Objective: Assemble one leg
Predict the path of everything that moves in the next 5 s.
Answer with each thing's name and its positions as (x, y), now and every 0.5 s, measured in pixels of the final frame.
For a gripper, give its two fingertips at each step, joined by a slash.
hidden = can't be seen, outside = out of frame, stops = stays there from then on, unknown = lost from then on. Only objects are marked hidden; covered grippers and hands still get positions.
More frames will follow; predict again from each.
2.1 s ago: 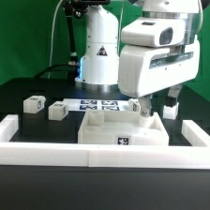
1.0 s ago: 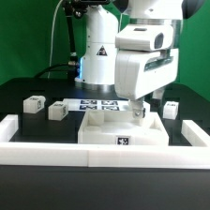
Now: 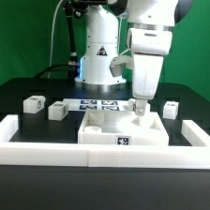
white square tabletop: (123, 131) (123, 131) (123, 131) (123, 131) (123, 131) (123, 131) (122, 132) (137, 134) (149, 135) (152, 136) (152, 136)
gripper: (139, 114)/(140, 105) (140, 115)/(139, 106) (135, 120)/(132, 112) (132, 128)/(130, 118) (130, 126)/(129, 120) (130, 123)/(130, 122) (130, 123)/(130, 122) (134, 124)/(134, 123) (151, 127)/(150, 126) (152, 129)/(149, 124) (154, 132)/(148, 122)

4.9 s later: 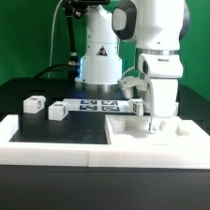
gripper: (154, 132)/(148, 122) (155, 128)/(149, 119) (159, 103)/(156, 97) (154, 104)/(157, 99) (151, 108)/(167, 103) (149, 108)/(173, 105) (153, 107)/(182, 106) (152, 108)/(180, 108) (153, 108)/(180, 108) (154, 103)/(182, 104) (154, 105)/(181, 107)

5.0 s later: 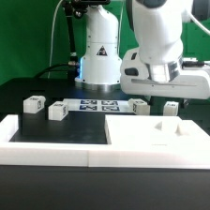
white table leg with tags: (171, 110) (171, 110) (169, 110) (168, 110) (165, 105) (161, 97) (157, 89) (165, 86) (173, 83) (179, 84) (184, 91)
gripper: (154, 105)/(181, 107) (155, 109)/(181, 111) (157, 109)/(183, 112) (164, 110)/(175, 111) (159, 106)/(171, 107) (157, 88)/(169, 89) (152, 86)/(165, 86) (159, 76)/(173, 75) (167, 73)/(181, 72) (170, 72)/(185, 70) (176, 76)/(192, 75)

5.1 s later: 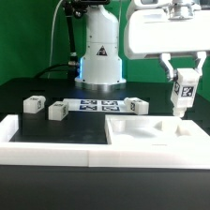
white table leg with tags: (184, 92) (184, 95) (186, 105) (187, 111) (189, 113) (191, 115) (190, 119) (190, 118) stops
gripper: (178, 79)/(193, 78) (177, 83)/(193, 82) (179, 93)/(194, 92) (182, 95)/(198, 95) (182, 100)/(198, 100) (184, 102)/(199, 102) (184, 108)/(200, 108) (179, 110)/(204, 109) (174, 110)/(208, 108) (175, 99)/(208, 98) (174, 107)/(208, 105)

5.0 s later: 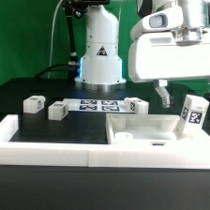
gripper: (174, 107)/(208, 105) (178, 109)/outside (183, 109)/(207, 105) (186, 108)/(202, 106) (183, 108)/(201, 108) (184, 107)/(201, 109) (193, 107)/(206, 109) (181, 106)/outside (181, 108)/outside (179, 113)/outside (187, 112)/(203, 111)

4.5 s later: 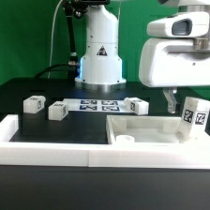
gripper: (179, 113)/outside (187, 112)/(203, 111) (185, 112)/(202, 112) (186, 112)/(203, 114) (188, 111)/(203, 115) (183, 110)/(208, 116) (177, 110)/outside (179, 115)/outside (177, 117)/(208, 114) (186, 116)/(201, 115) (184, 116)/(202, 117)

